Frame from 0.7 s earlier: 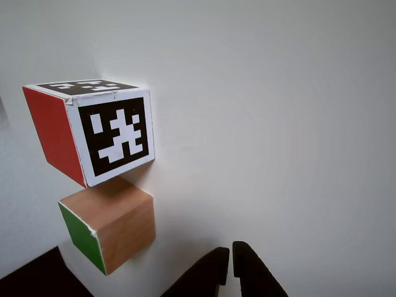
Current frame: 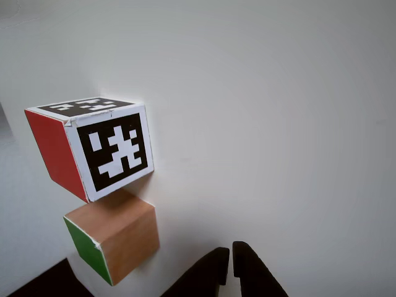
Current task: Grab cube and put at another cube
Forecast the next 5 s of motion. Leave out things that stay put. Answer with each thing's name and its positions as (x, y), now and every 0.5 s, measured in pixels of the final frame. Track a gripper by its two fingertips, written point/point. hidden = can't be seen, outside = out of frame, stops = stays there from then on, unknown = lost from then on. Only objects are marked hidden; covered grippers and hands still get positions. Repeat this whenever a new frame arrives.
wooden cube with green face: (113, 236) (163, 180) (178, 164) (162, 184) (166, 217) (162, 255) (168, 252) stops
black gripper: (225, 248)/(238, 242) (146, 243)/(238, 241) (105, 241)/(238, 239) (95, 241)/(239, 238) (87, 243)/(239, 238) (90, 243)/(239, 238) (103, 241)/(239, 238) stops

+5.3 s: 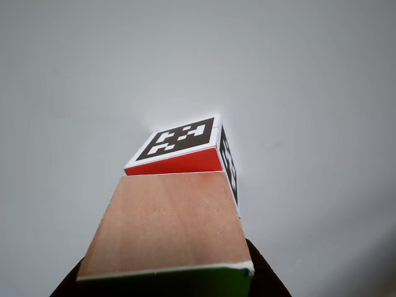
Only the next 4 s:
wooden cube with green face: (168, 251) (152, 278) (150, 240) (242, 119) (225, 116) (109, 130) (19, 160) (12, 168) (12, 168)
black gripper: (103, 241)/(239, 238) (82, 243)/(239, 238) (37, 254)/(239, 236) (118, 238)/(239, 238) (218, 247)/(238, 242) (224, 248)/(238, 242) stops

